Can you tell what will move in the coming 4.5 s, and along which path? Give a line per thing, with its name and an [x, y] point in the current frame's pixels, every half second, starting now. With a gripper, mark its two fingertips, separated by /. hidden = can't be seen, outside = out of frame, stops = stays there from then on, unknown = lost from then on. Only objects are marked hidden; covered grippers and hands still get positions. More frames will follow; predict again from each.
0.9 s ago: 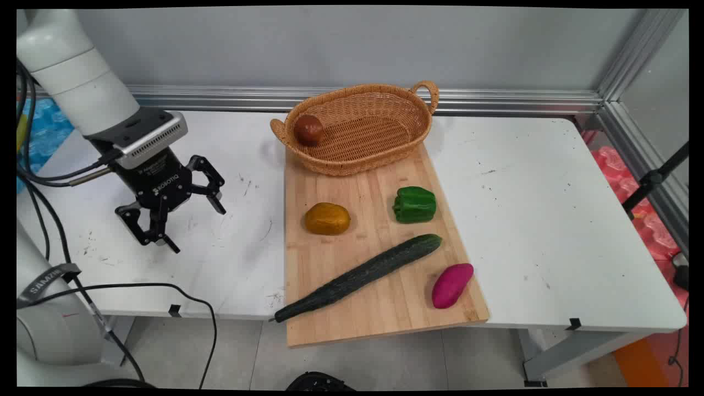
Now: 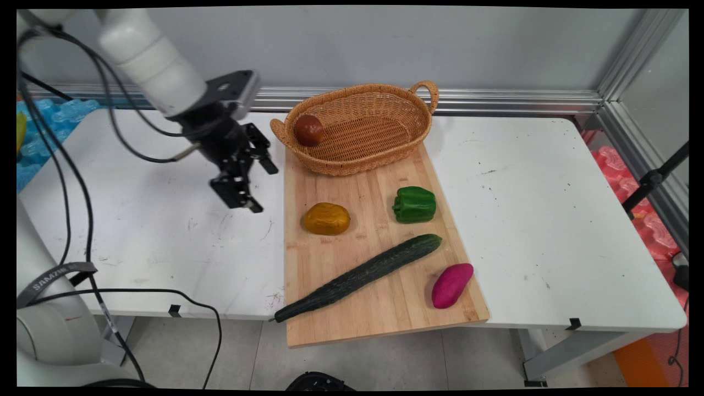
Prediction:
yellow-brown potato: [327, 219] [327, 219] [327, 219] [326, 211] [322, 188] [322, 157] [333, 119] [343, 84] [359, 98] [371, 112]
robot gripper: [260, 211]/[275, 172] [298, 220]/[304, 184] [318, 227]/[321, 196] [327, 222]/[328, 197] [325, 200]/[324, 176] [326, 168]/[323, 144] [338, 129]/[334, 108] [350, 94]/[344, 76] [364, 108]/[358, 89] [375, 121]/[368, 102]

